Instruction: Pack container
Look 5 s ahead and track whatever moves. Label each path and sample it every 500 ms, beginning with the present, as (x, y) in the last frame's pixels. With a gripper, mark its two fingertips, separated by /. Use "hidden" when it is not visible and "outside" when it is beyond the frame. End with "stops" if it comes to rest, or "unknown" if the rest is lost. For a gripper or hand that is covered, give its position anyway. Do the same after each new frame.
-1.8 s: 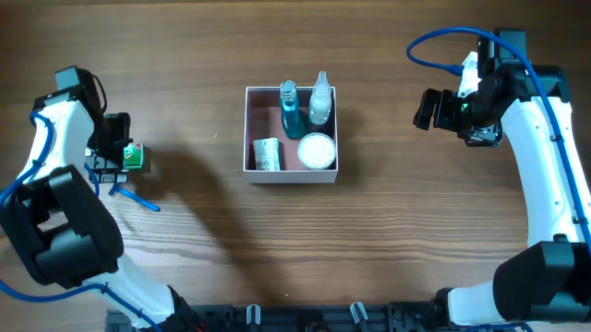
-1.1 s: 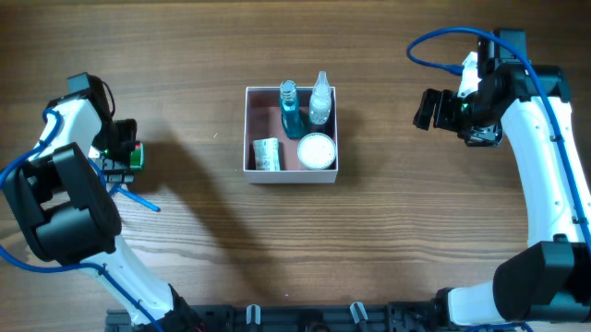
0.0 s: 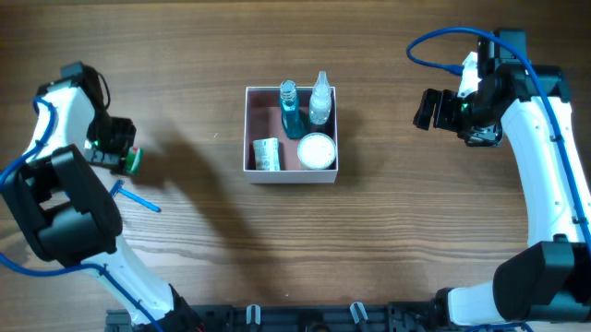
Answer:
green and white soap box: (124, 158) hidden hidden (272, 146) (278, 140) stops
robot's left gripper: (124, 169)/(131, 151) (211, 117)/(233, 107) (260, 131)/(283, 129) (255, 140)/(282, 138) (242, 146)/(275, 143) (110, 164)/(141, 123) (110, 212)/(127, 168) (123, 218)/(139, 178) (130, 216)/(144, 184) (134, 205)/(139, 194) (136, 200)/(136, 199)

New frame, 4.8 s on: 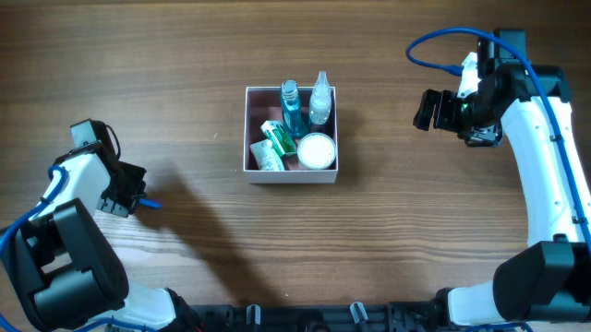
blue disposable razor: (138, 199) (145, 173) (185, 143) (245, 124) (256, 135) (256, 142) stops
robot's left gripper: (135, 201)/(137, 198) (138, 206)/(138, 205) (192, 106)/(193, 106) (257, 114)/(258, 114) (254, 129)/(268, 131) (252, 131)/(276, 134) (208, 94)/(257, 96) (148, 85)/(198, 73) (136, 111)/(189, 97) (132, 190)/(183, 177) (132, 196)/(183, 183)
robot's right gripper: (417, 121)/(462, 133) (417, 121)/(462, 133) (417, 121)/(462, 133) (417, 121)/(462, 133) (417, 121)/(462, 133) (417, 121)/(462, 132) (395, 84)/(442, 88) (385, 60)/(434, 59) (415, 66)/(471, 71) (428, 173)/(479, 178) (429, 180)/(480, 185)

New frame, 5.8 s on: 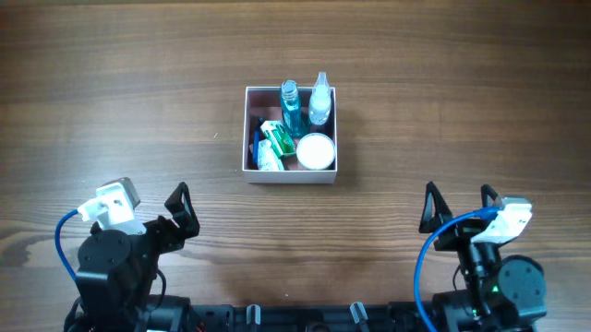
robot's left gripper: (133, 198)/(183, 185) (133, 198)/(183, 185) (133, 198)/(183, 185) (133, 198)/(183, 185) (131, 205)/(182, 192) (123, 196)/(171, 183) (137, 174)/(186, 168) (153, 177)/(200, 176) stops
robot's right gripper: (431, 183)/(481, 184) (434, 161)/(489, 159) (419, 171)/(470, 167) stops

